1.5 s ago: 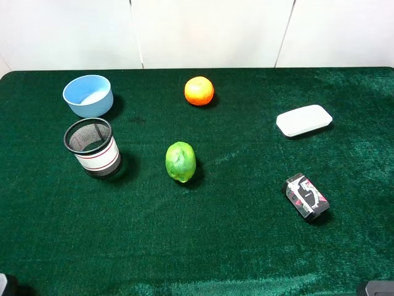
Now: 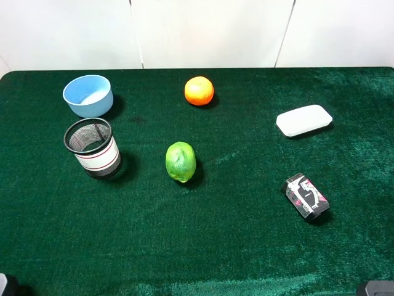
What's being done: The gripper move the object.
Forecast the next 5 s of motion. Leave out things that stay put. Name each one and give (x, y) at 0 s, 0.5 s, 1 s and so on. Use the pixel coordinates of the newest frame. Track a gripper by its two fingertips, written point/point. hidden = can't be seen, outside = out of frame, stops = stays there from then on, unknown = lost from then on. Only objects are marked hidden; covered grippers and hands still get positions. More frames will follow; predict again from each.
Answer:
black and pink gum box: (306, 197) (306, 197) (306, 197) (306, 197) (306, 197) (306, 197) (306, 197) (310, 198) (311, 196) (316, 182) (326, 176)
black robot gripper: outside outside outside (298, 190)/(344, 171) (293, 199)/(337, 179) (288, 207)/(330, 188) (289, 214)/(328, 194) (299, 212)/(322, 199) (300, 209)/(323, 197) (303, 197)/(328, 184) (311, 190)/(338, 177)

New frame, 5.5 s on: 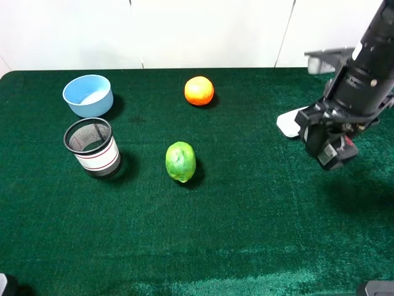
black and pink gum box: (332, 147) (329, 126) (316, 101) (297, 72) (287, 73) (285, 83) (292, 81) (290, 86) (288, 91) (288, 93) (288, 94)
black robot gripper: (313, 156)/(345, 144) (310, 135)/(343, 124) (297, 110)/(329, 101) (281, 79)/(309, 73) (273, 77)/(298, 73) (273, 86)/(296, 83) (280, 86)/(302, 83) (277, 87)/(303, 86) (274, 89)/(303, 89) (271, 89)/(305, 91) (272, 85)/(312, 90)

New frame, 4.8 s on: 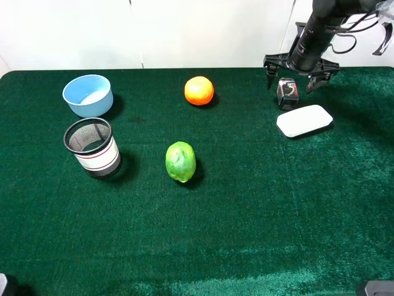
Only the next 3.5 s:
black robot gripper: (268, 89)/(307, 93) (277, 80)/(319, 84) (283, 62)/(333, 65) (289, 44)/(347, 45) outside outside outside outside

